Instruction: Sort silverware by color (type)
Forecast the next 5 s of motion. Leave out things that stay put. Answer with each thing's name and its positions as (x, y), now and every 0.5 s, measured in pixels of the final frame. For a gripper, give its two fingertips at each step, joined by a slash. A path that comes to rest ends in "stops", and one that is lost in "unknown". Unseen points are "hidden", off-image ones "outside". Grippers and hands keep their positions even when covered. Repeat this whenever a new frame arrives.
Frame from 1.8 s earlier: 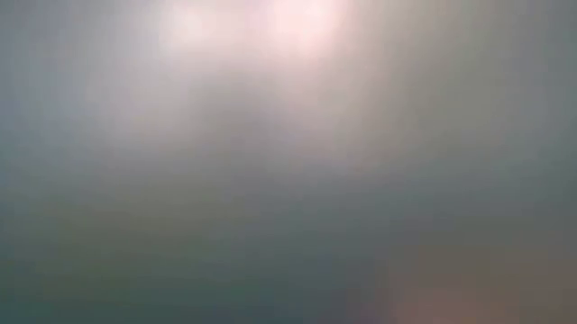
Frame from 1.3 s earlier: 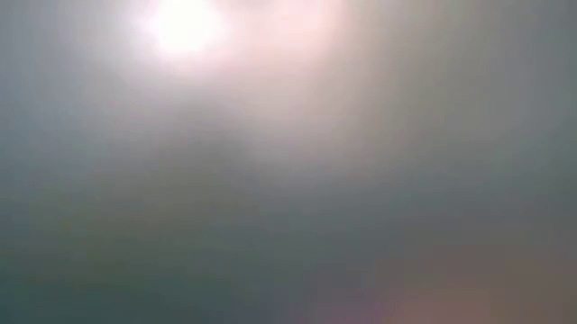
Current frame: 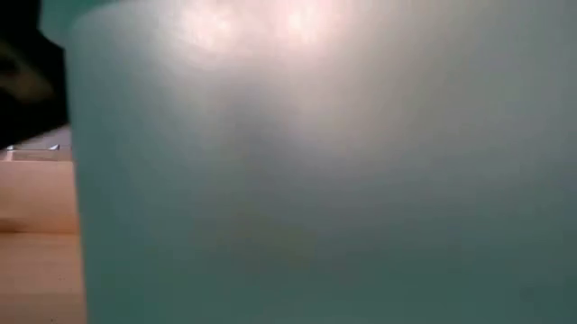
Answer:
translucent teal plastic bin: (329, 162) (335, 162) (351, 162) (361, 162) stops

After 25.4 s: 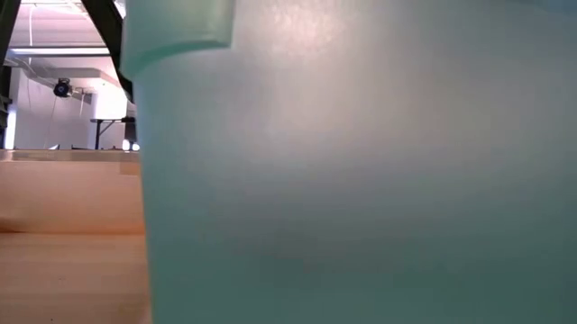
translucent teal plastic bin: (361, 162) (371, 161) (398, 160) (398, 160) (398, 160) (398, 160) (398, 160) (398, 160) (404, 160) stops
black robot gripper: outside outside (307, 76)/(320, 76) (307, 76)/(320, 76) (307, 76)/(320, 76) (307, 76)/(320, 76) (307, 76)/(320, 76) (302, 76)/(325, 76) (279, 62)/(313, 73) (261, 30)/(297, 47) outside

